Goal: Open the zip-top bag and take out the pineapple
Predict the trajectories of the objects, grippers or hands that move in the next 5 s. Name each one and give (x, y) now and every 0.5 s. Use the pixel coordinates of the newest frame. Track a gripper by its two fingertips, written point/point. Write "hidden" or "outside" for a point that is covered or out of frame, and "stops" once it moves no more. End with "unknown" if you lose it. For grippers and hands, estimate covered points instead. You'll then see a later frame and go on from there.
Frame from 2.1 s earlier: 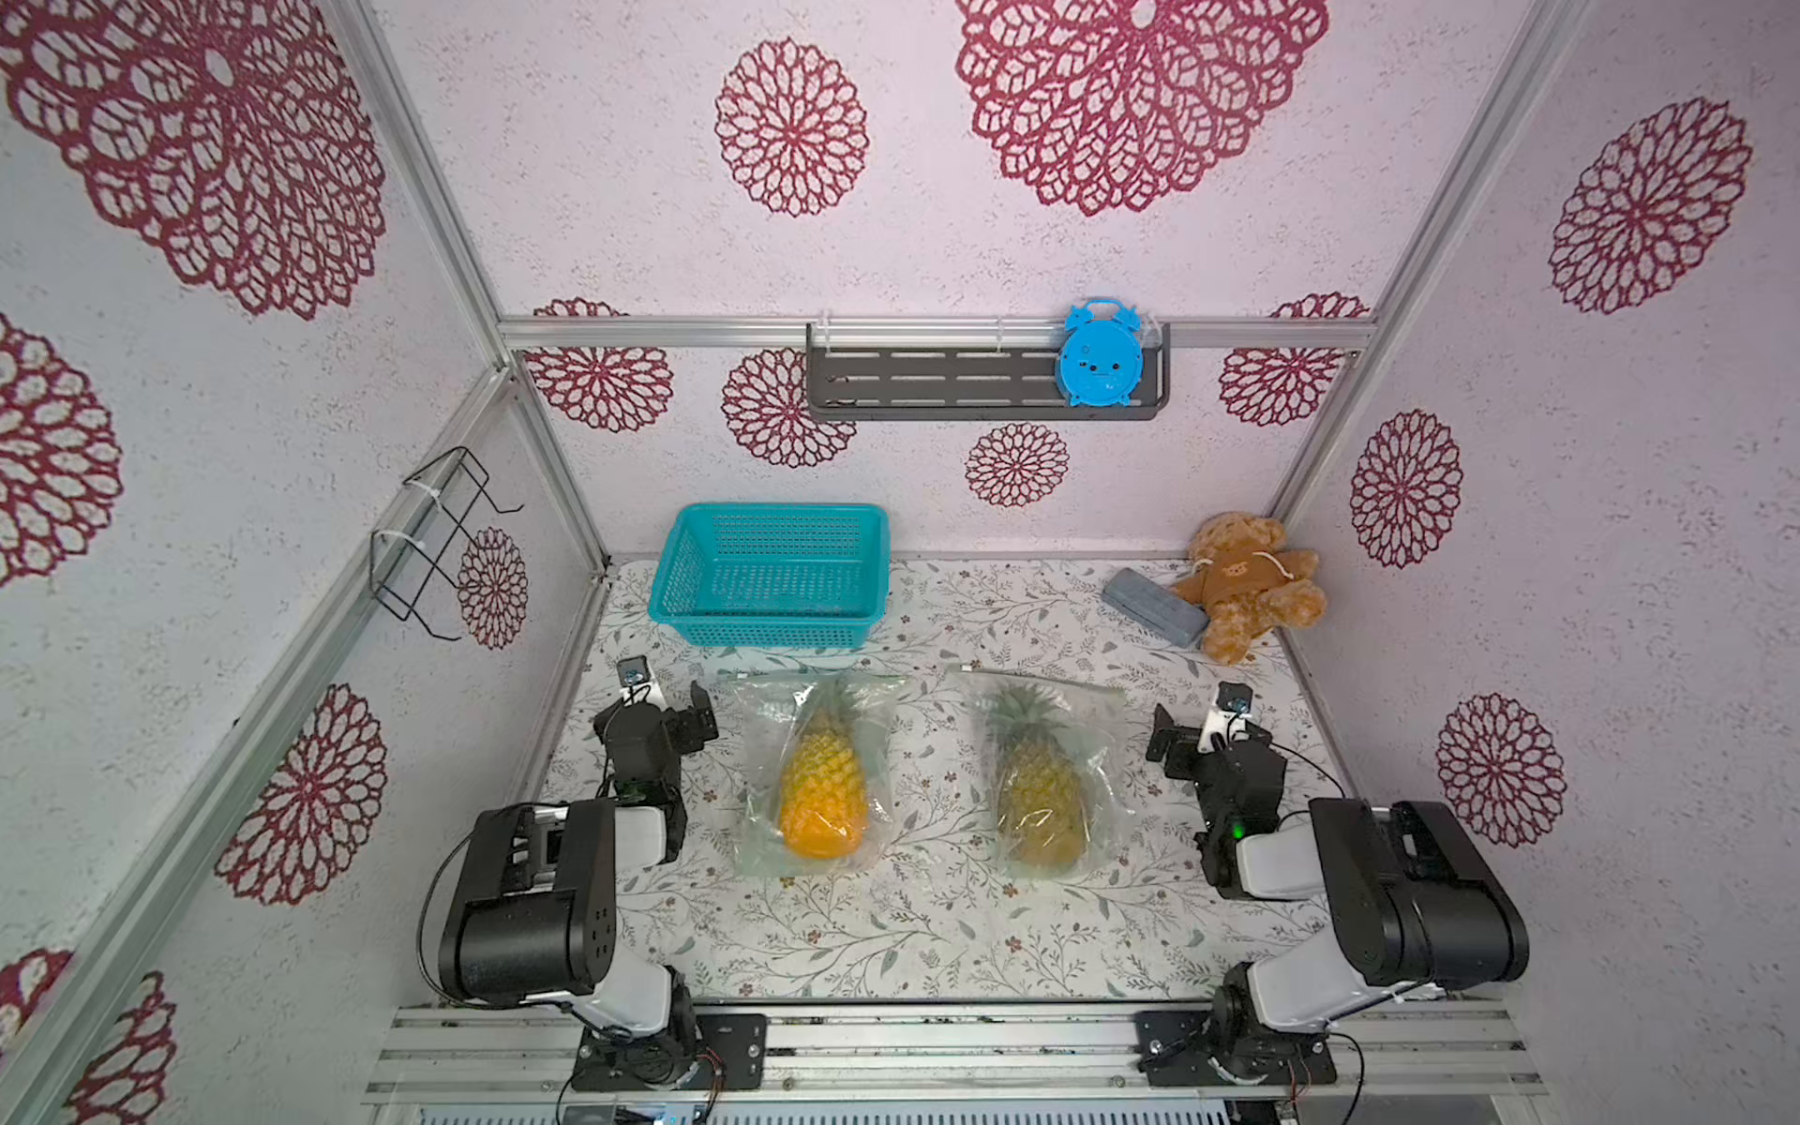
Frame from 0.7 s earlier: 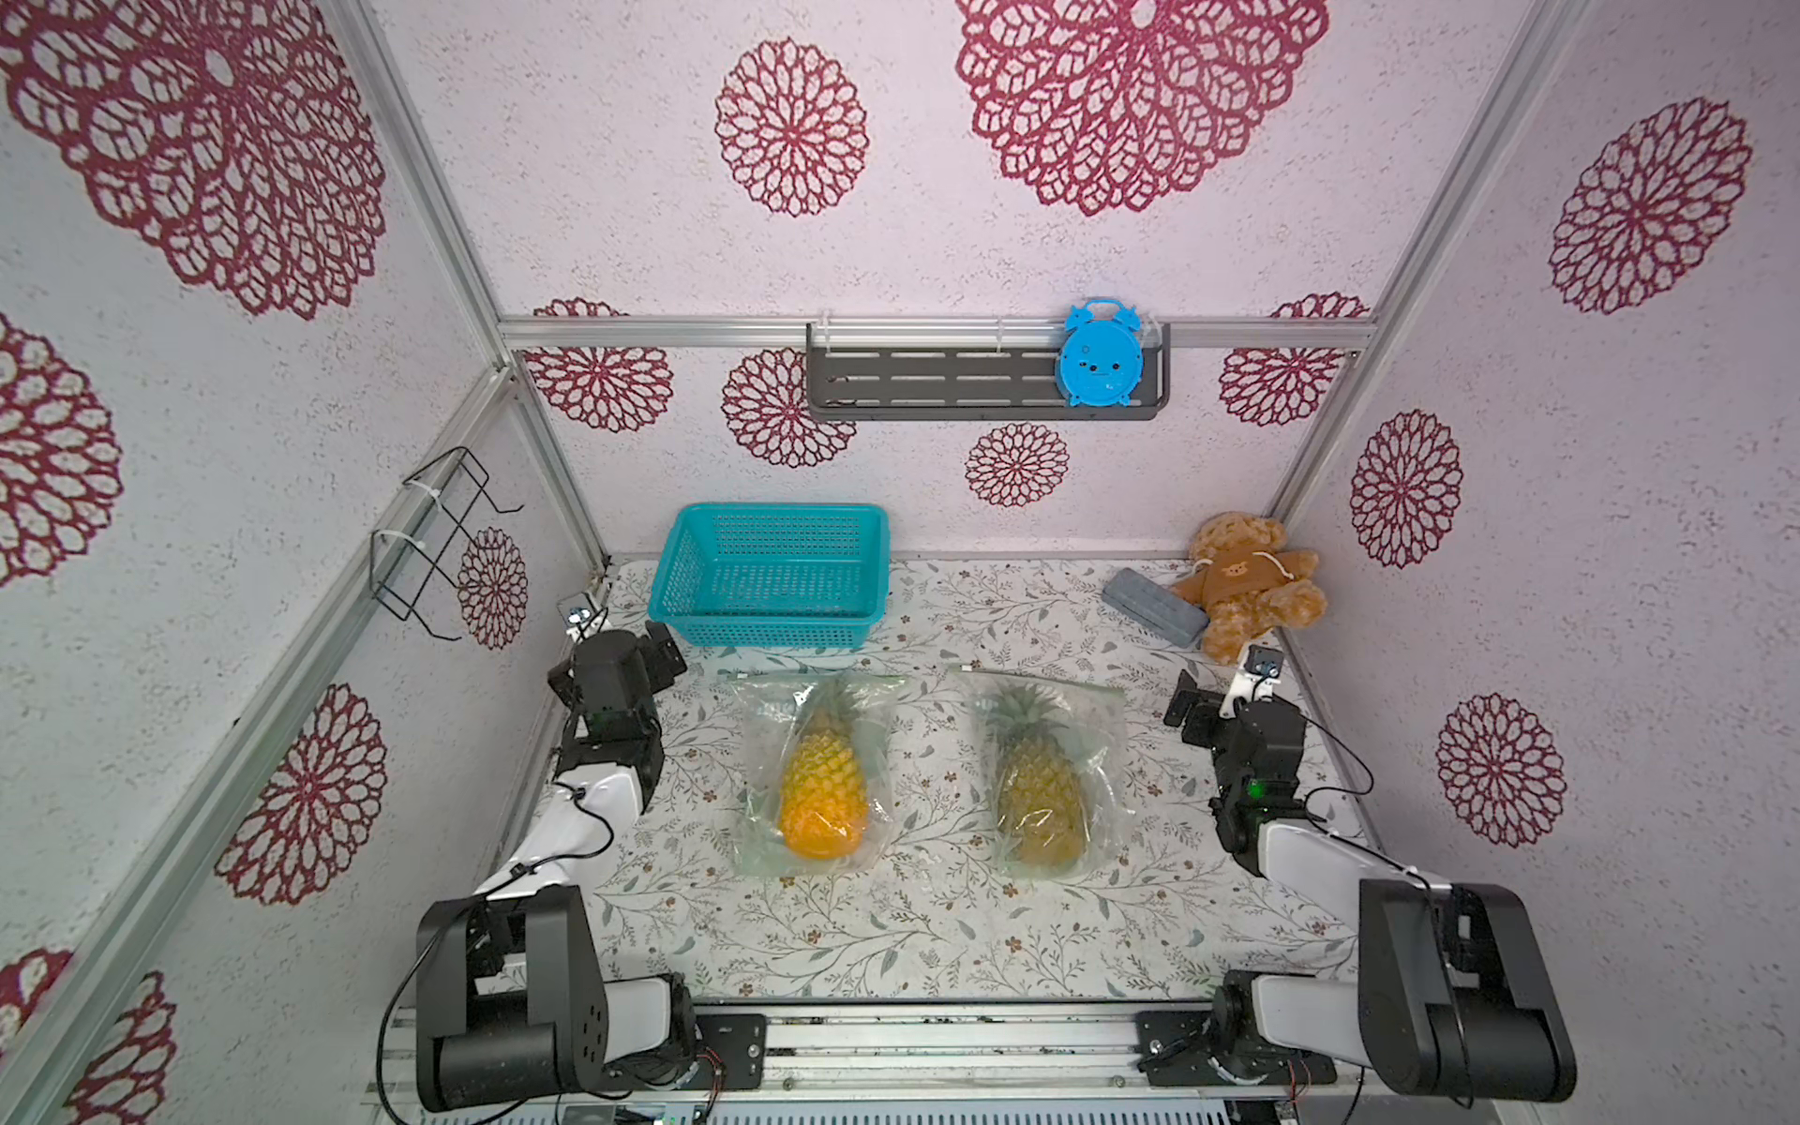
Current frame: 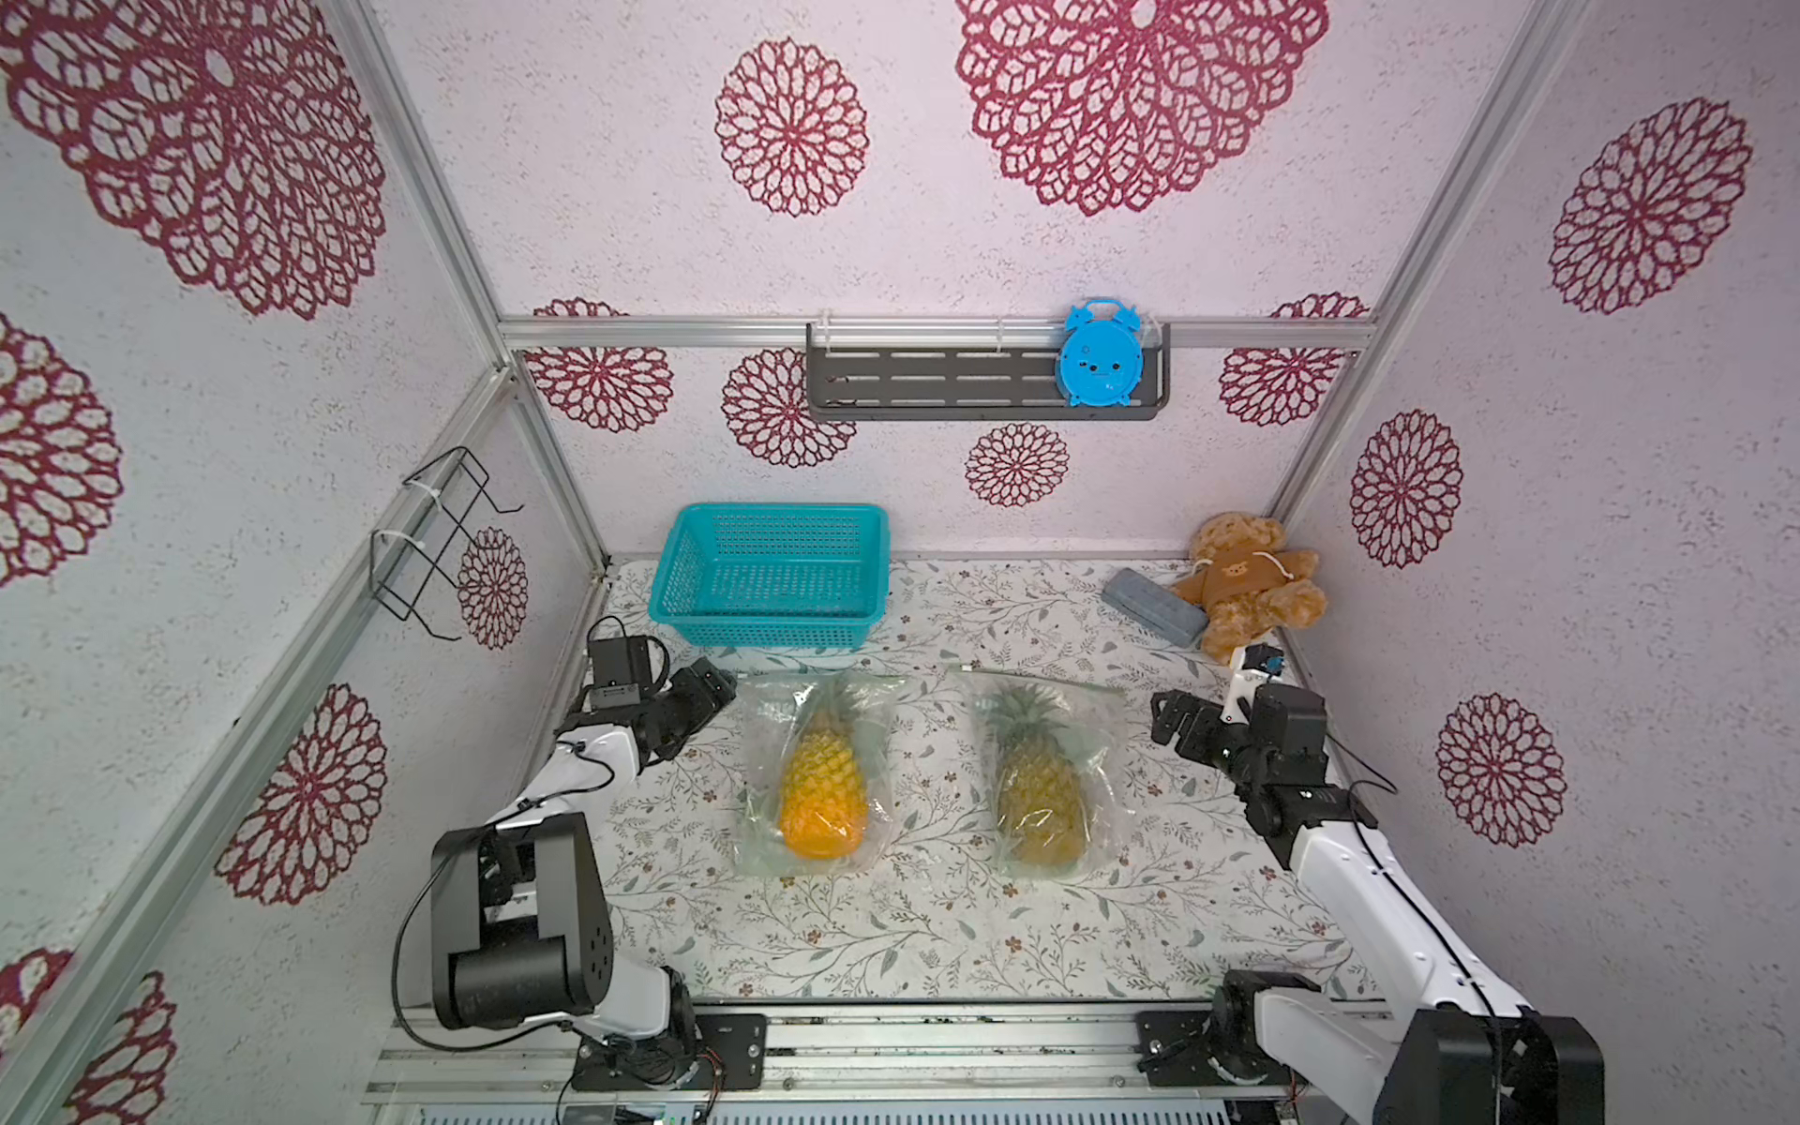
bright yellow pineapple: (821, 779) (821, 779) (821, 779) (824, 779) (824, 779) (825, 779) (827, 779) (850, 782) (875, 757) (887, 733) (898, 739)
clear zip-top bag with green zipper: (813, 771) (813, 771) (819, 771) (824, 771) (824, 771) (825, 771) (827, 771) (838, 765) (861, 738) (872, 716) (882, 722)
robot's left gripper: (694, 722)/(733, 682) (728, 717)/(753, 681) (750, 694)/(754, 686) (751, 668)/(752, 667) (769, 666)/(776, 661) (737, 716)/(772, 680) (772, 677)/(773, 676) (795, 653)/(797, 652) (862, 610)/(864, 610) (903, 598)/(905, 598) (914, 626)/(916, 627)
robot's right gripper: (1154, 699)/(1218, 720) (1141, 703)/(1201, 724) (1136, 708)/(1195, 729) (1131, 712)/(1190, 732) (1106, 707)/(1164, 721) (1099, 706)/(1158, 719) (1099, 707)/(1159, 719) (1085, 691)/(1145, 700) (1045, 629)/(1103, 628) (1016, 628)/(1064, 604) (986, 636)/(1010, 604)

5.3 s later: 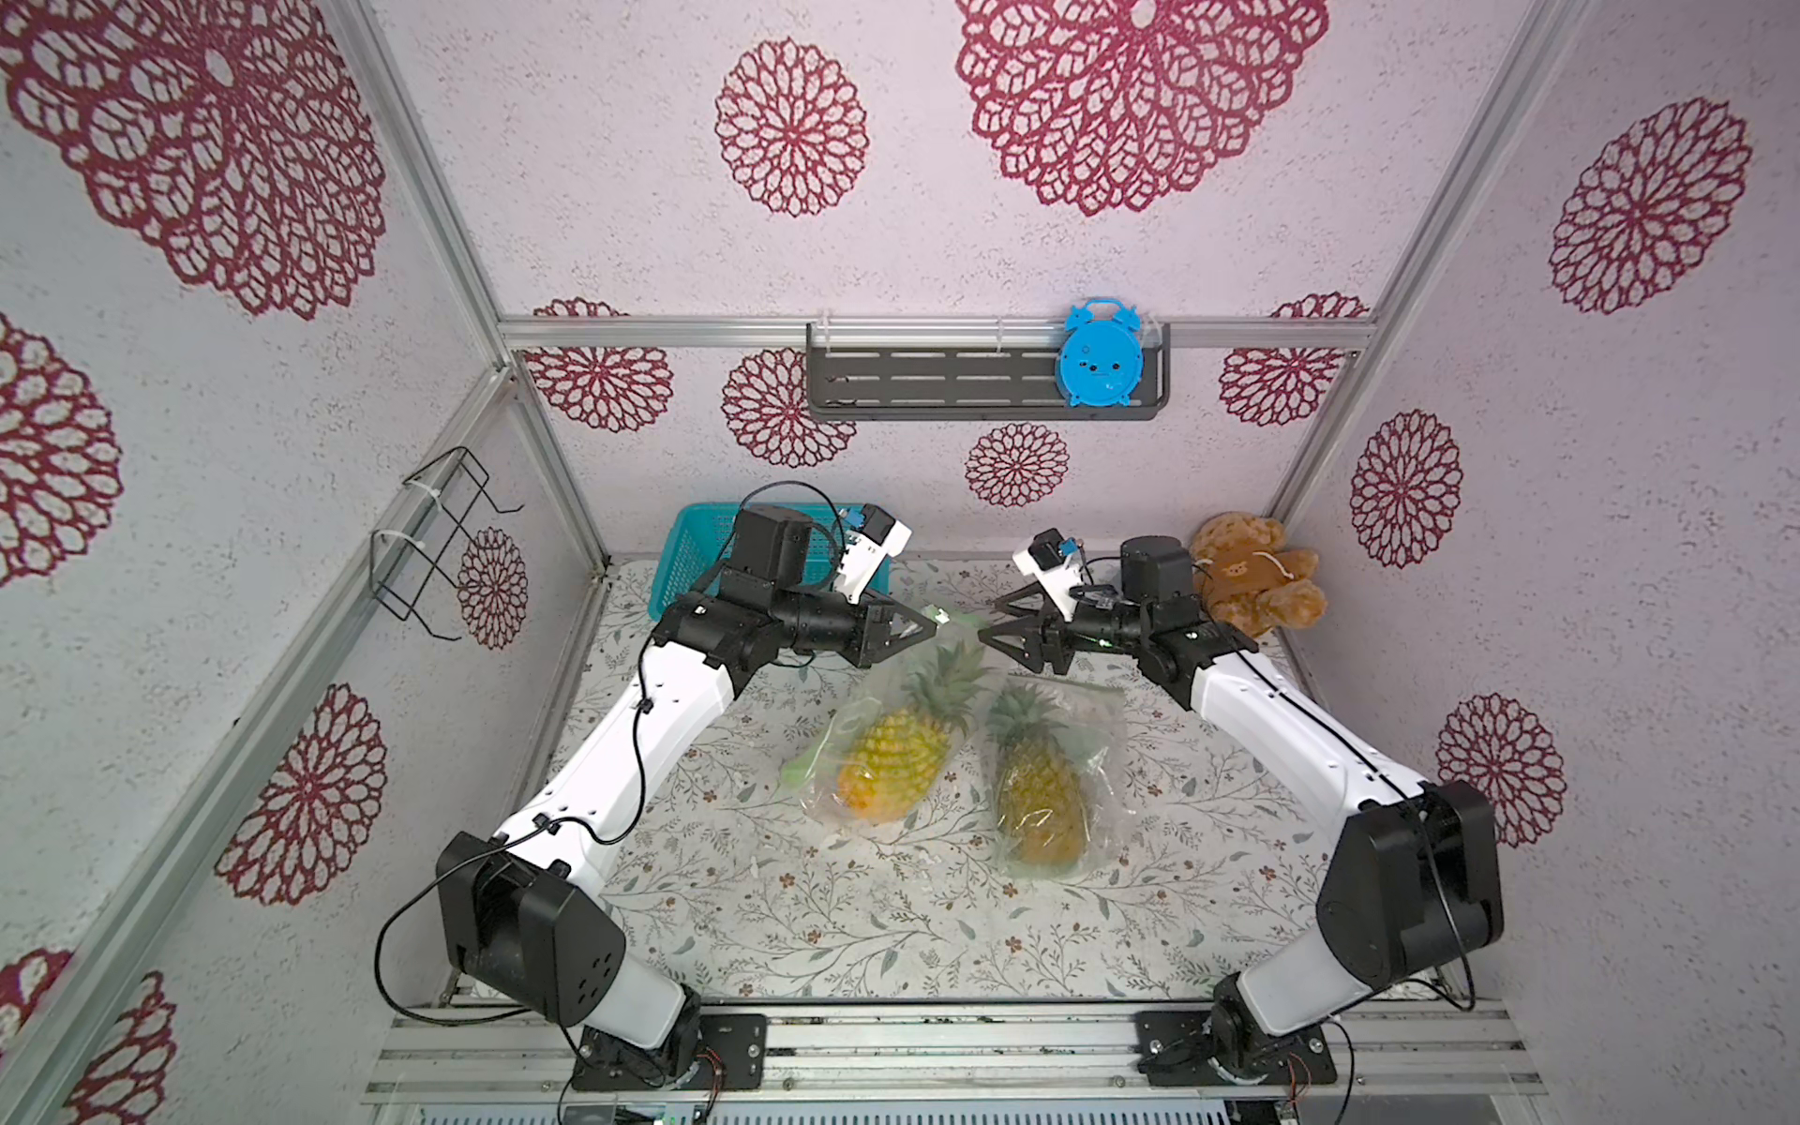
robot's left gripper: (934, 629)/(936, 630) (936, 636)/(937, 637) (914, 635)/(915, 635) (865, 639)/(867, 640) (817, 633)/(839, 637) (817, 624)/(837, 632) (830, 635)/(832, 636) stops
robot's right gripper: (981, 634)/(997, 605) (977, 642)/(982, 622) (987, 617)/(987, 616) (970, 624)/(970, 623) (953, 625)/(954, 624) (943, 623)/(944, 621) (940, 621)/(941, 620) (884, 619)/(892, 593) (831, 634)/(835, 605) (830, 635)/(831, 613) (829, 631)/(829, 624)

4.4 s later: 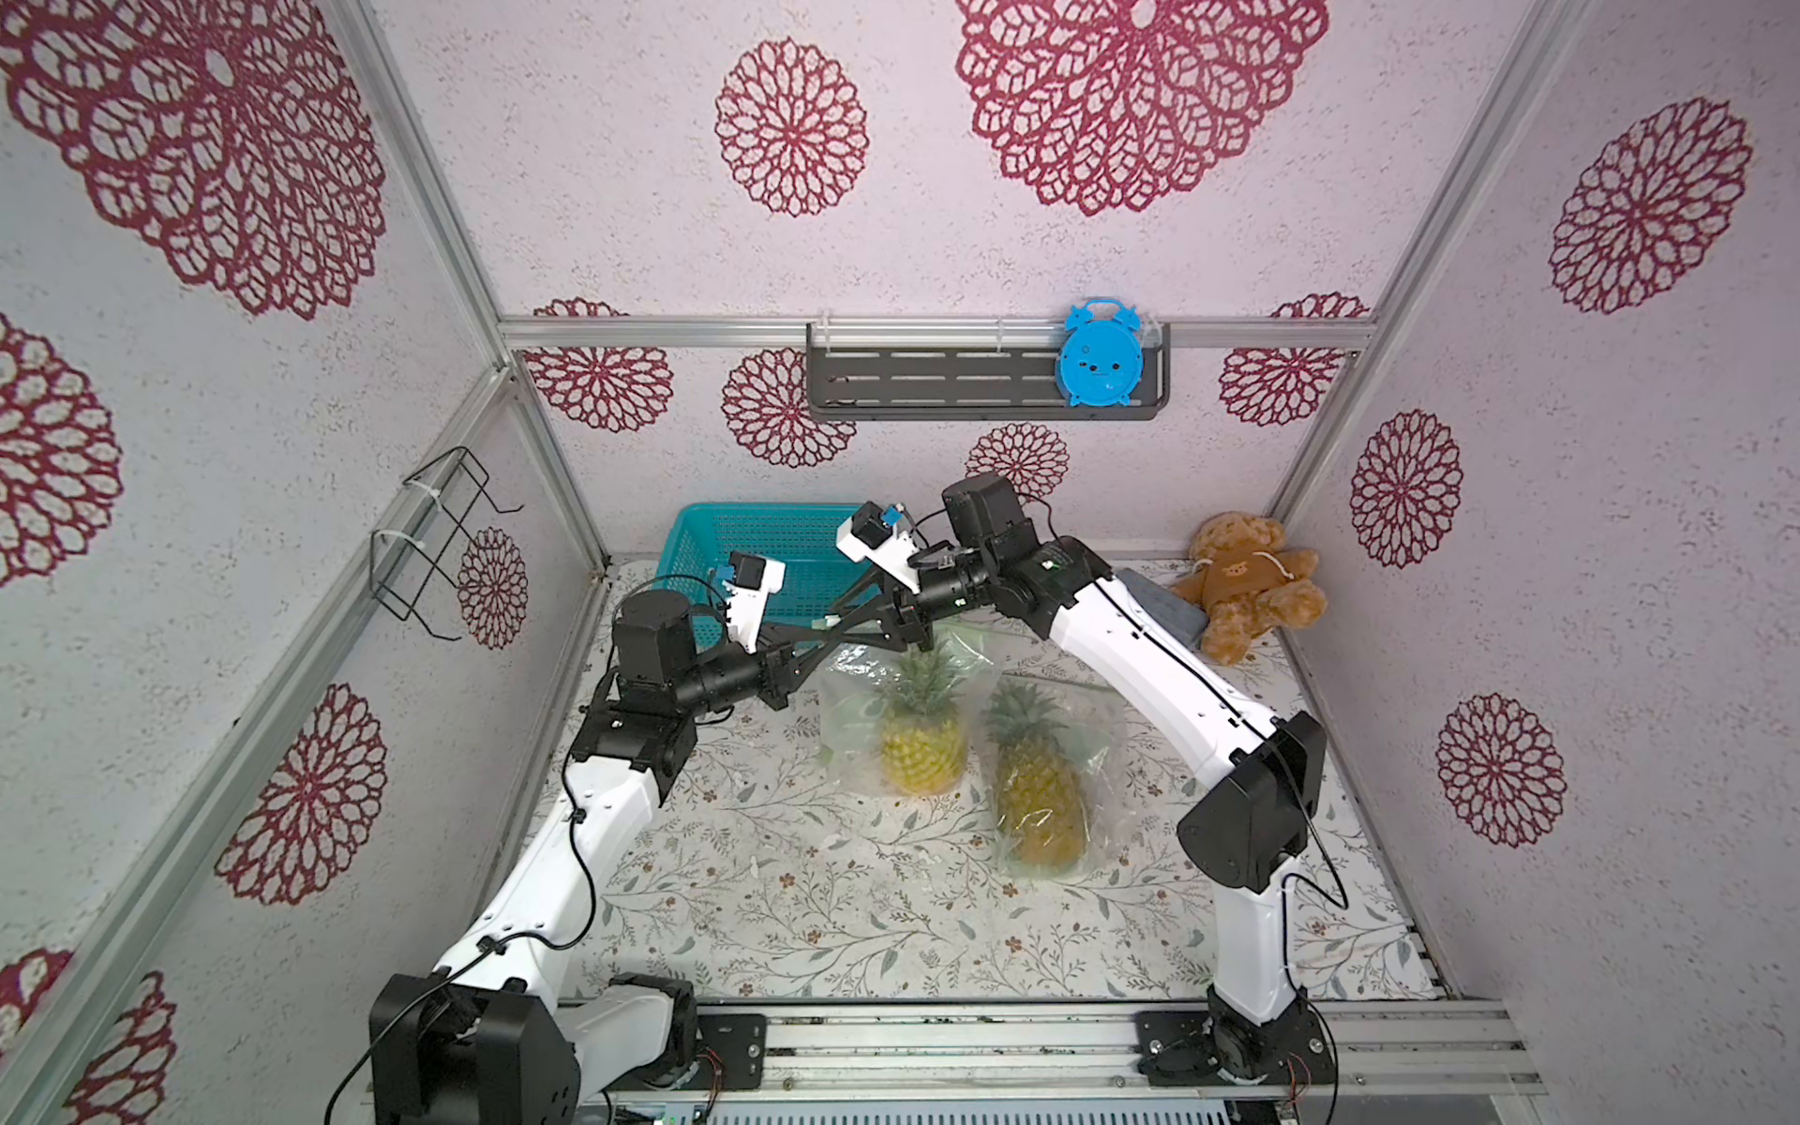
robot's left gripper: (836, 638)/(837, 638) (836, 638)/(837, 639) (832, 638)/(833, 638) (829, 643)/(831, 644) (825, 638)/(827, 639) (817, 638)/(819, 638) (809, 636)/(810, 637) (804, 638)/(806, 638) (800, 638)/(801, 639) (801, 641)/(803, 642) (828, 643)/(829, 644)
robot's right gripper: (830, 635)/(832, 612) (829, 633)/(830, 622) (831, 628)/(832, 623) (839, 634)/(840, 630) (868, 632)/(869, 627) (912, 631)/(913, 627) (955, 633)/(957, 629) (983, 635)/(985, 631) (999, 633)/(1002, 629) (1002, 635)/(1005, 631) (994, 648)/(996, 644)

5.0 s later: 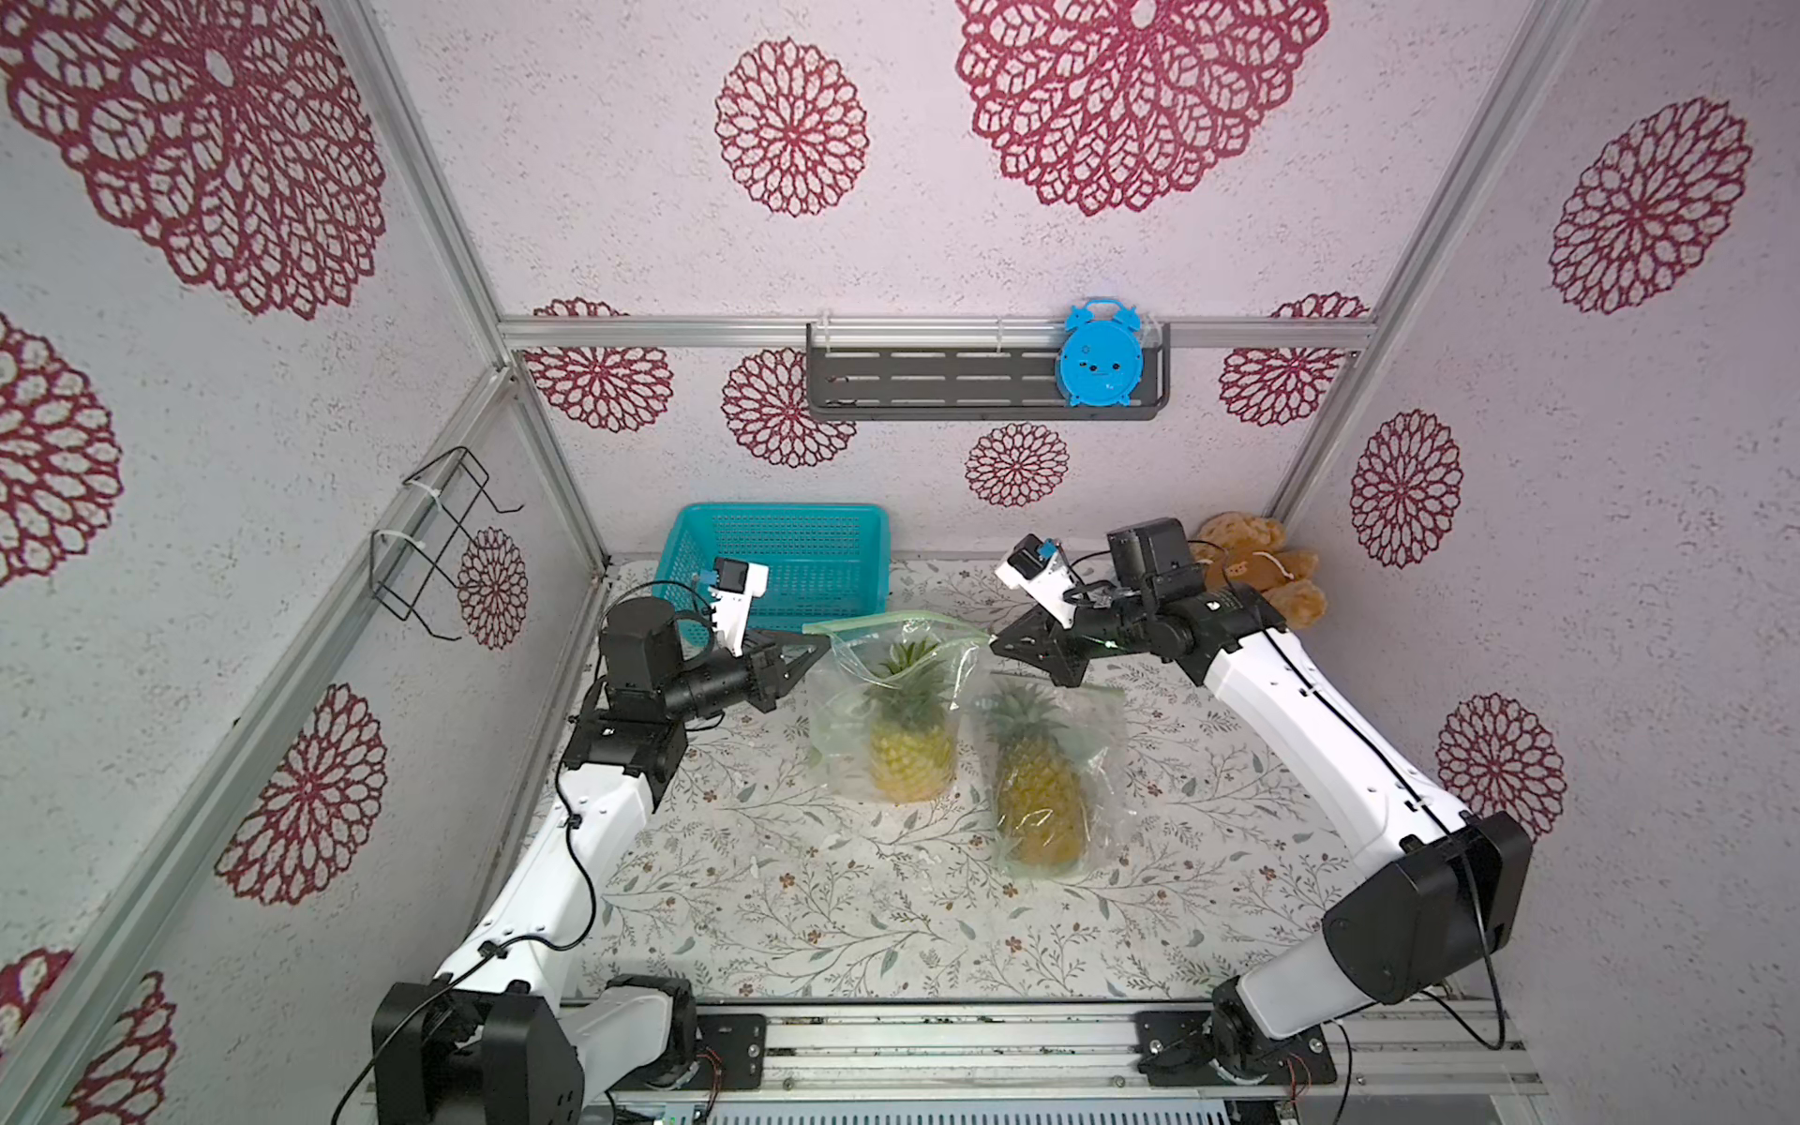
bright yellow pineapple: (908, 728) (908, 726) (910, 726) (911, 726) (909, 726) (908, 726) (908, 724) (906, 712) (890, 661) (872, 628) (864, 622)
clear zip-top bag with green zipper: (894, 709) (897, 712) (899, 714) (900, 714) (896, 714) (893, 714) (892, 714) (886, 703) (870, 650) (851, 617) (847, 611)
robot's left gripper: (828, 643)/(829, 644) (852, 657)/(853, 657) (855, 661)/(857, 662) (855, 656)/(856, 657) (854, 658)/(855, 659) (854, 660)/(855, 661) (854, 661)/(855, 662) (780, 630)/(812, 636) (697, 661)/(728, 636) (710, 662)/(741, 625) (735, 653)/(759, 622)
robot's right gripper: (994, 648)/(996, 644) (998, 659)/(1000, 655) (1006, 672)/(1012, 663) (962, 630)/(978, 605) (914, 678)/(930, 651) (897, 692)/(918, 657) (901, 680)/(909, 667) (909, 674)/(914, 668) (913, 612)/(919, 607) (902, 583)/(908, 577) (897, 572)/(903, 567)

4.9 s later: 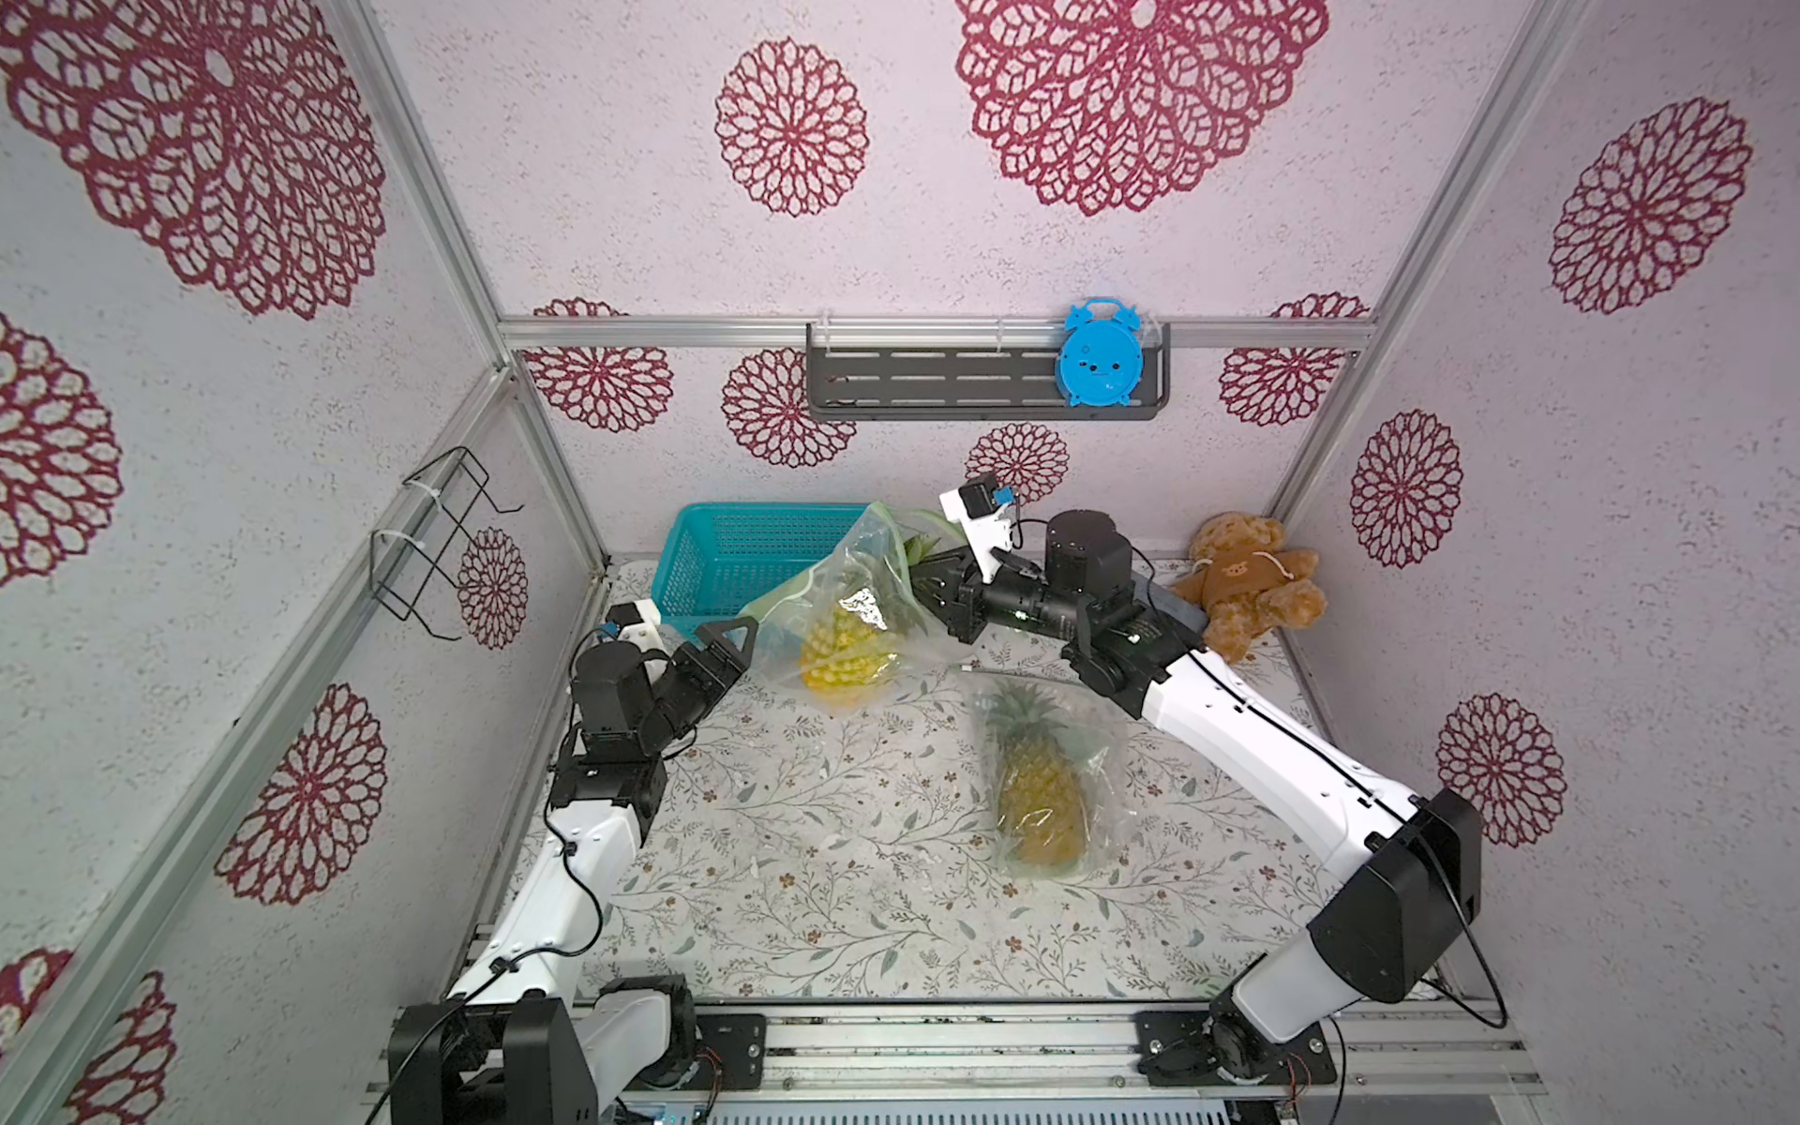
bright yellow pineapple: (863, 622) (866, 624) (886, 638) (901, 639) (911, 632) (920, 627) (938, 624) (951, 620) stops
clear zip-top bag with green zipper: (847, 610) (847, 613) (849, 638) (856, 655) (861, 666) (861, 676) (861, 679) (862, 678) (853, 684) (841, 697) (837, 697)
robot's left gripper: (728, 658)/(755, 623) (765, 637)/(767, 635) (761, 666)/(763, 665) (761, 687)/(762, 686) (761, 706)/(763, 705) (763, 717)/(765, 716) (760, 716)/(762, 716) (755, 713)/(756, 713) (753, 722)/(754, 720) (742, 728)/(744, 727) (732, 724)/(734, 723)
robot's right gripper: (898, 572)/(903, 566) (897, 572)/(903, 567) (918, 589)/(923, 584) (935, 591)/(942, 586) (960, 581)/(967, 575) (960, 579)/(966, 574) (982, 580)/(989, 575) (1003, 577)/(1010, 573) (989, 581)/(995, 576) (997, 587)/(1002, 581) (1017, 590)/(1023, 585)

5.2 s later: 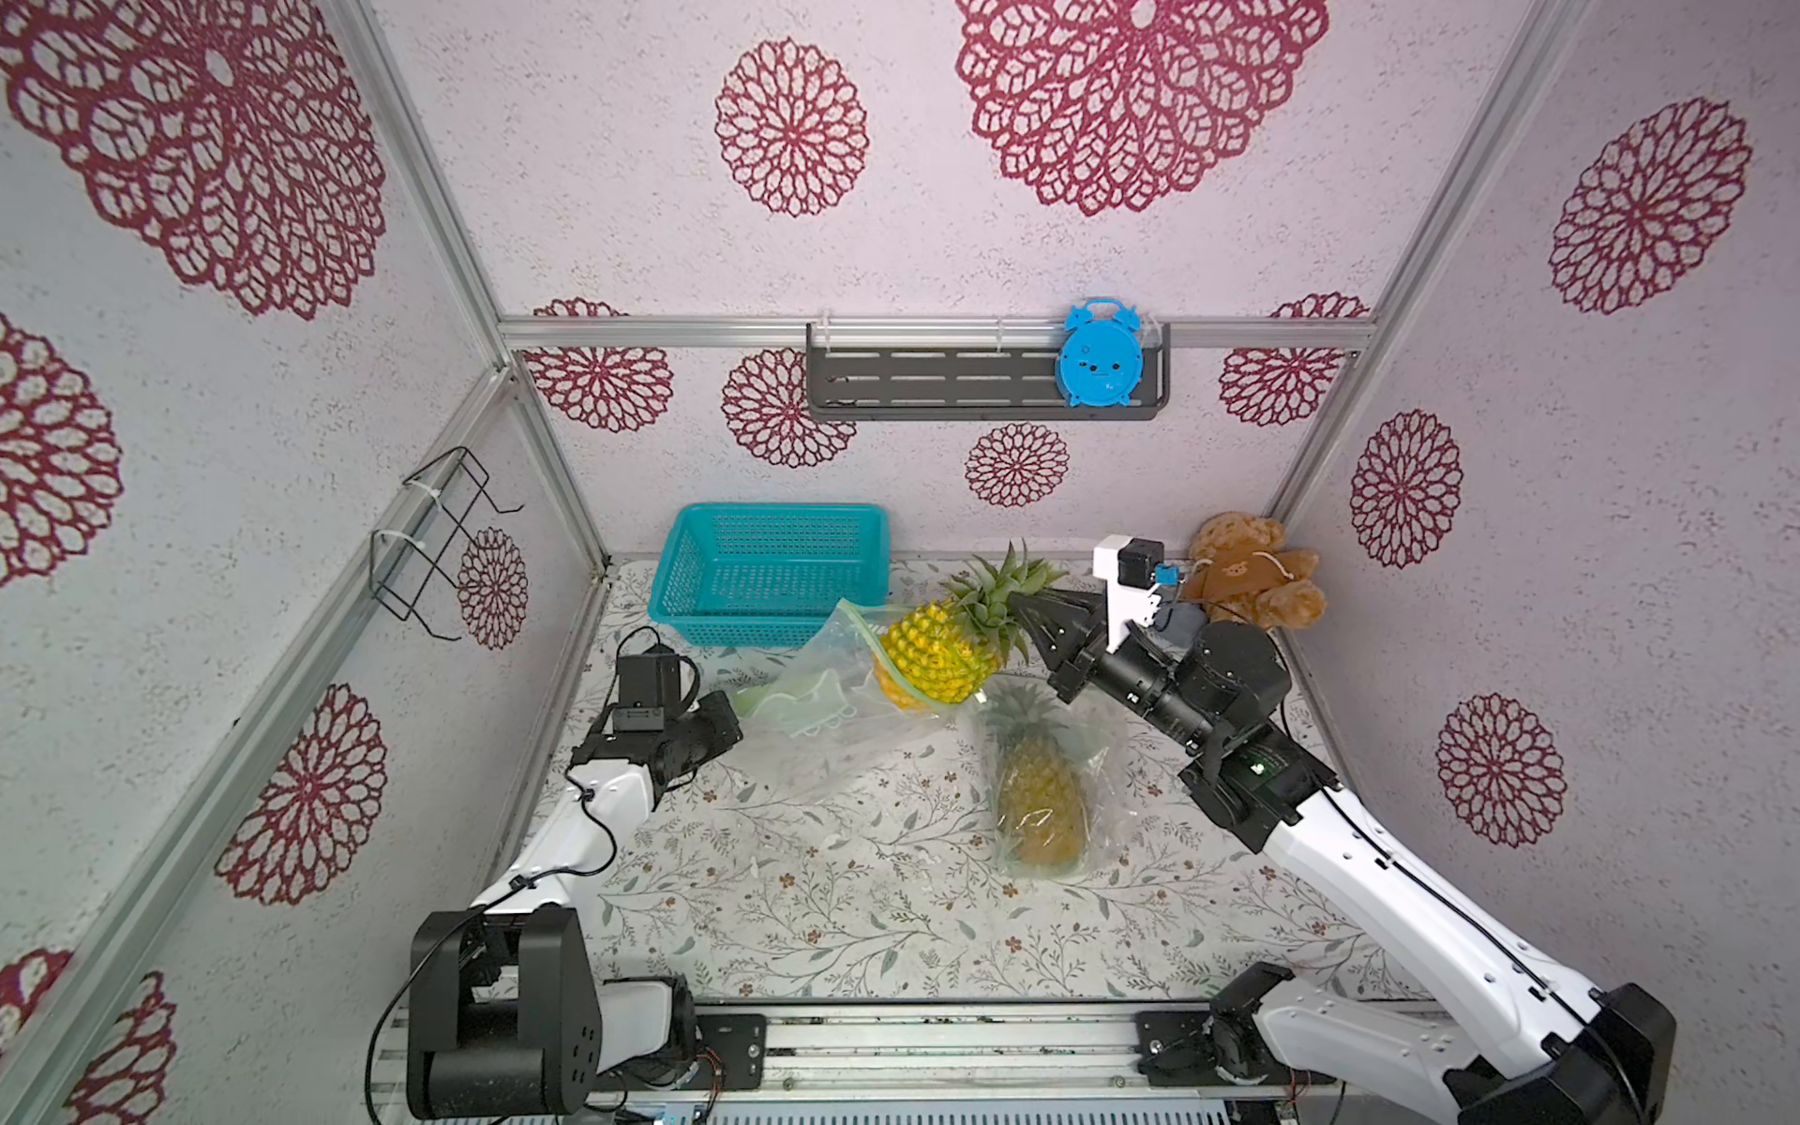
bright yellow pineapple: (956, 633) (945, 619) (937, 627) (934, 619) (984, 593) (1012, 614) (1004, 642) (982, 644) (929, 662) (876, 679) (856, 683)
clear zip-top bag with green zipper: (835, 697) (844, 697) (847, 709) (847, 714) (830, 695) (845, 733) (834, 753) stops
robot's left gripper: (728, 725)/(729, 724) (737, 710)/(739, 709) (747, 725)/(748, 724) (746, 734)/(748, 734) (723, 744)/(725, 744) (708, 727)/(711, 727) (690, 729)/(726, 718) (720, 653)/(779, 647) (806, 626)/(852, 655) (833, 619)/(875, 657) (847, 625)/(879, 655)
robot's right gripper: (1015, 592)/(1021, 587) (992, 565)/(997, 559) (972, 567)/(975, 562) (990, 562)/(991, 559) (1040, 535)/(1042, 533) (1055, 558)/(1058, 557) (1034, 583)/(1036, 582) (1006, 580)/(1008, 579) (942, 589)/(943, 587) (888, 606)/(888, 604) (862, 611)/(863, 609)

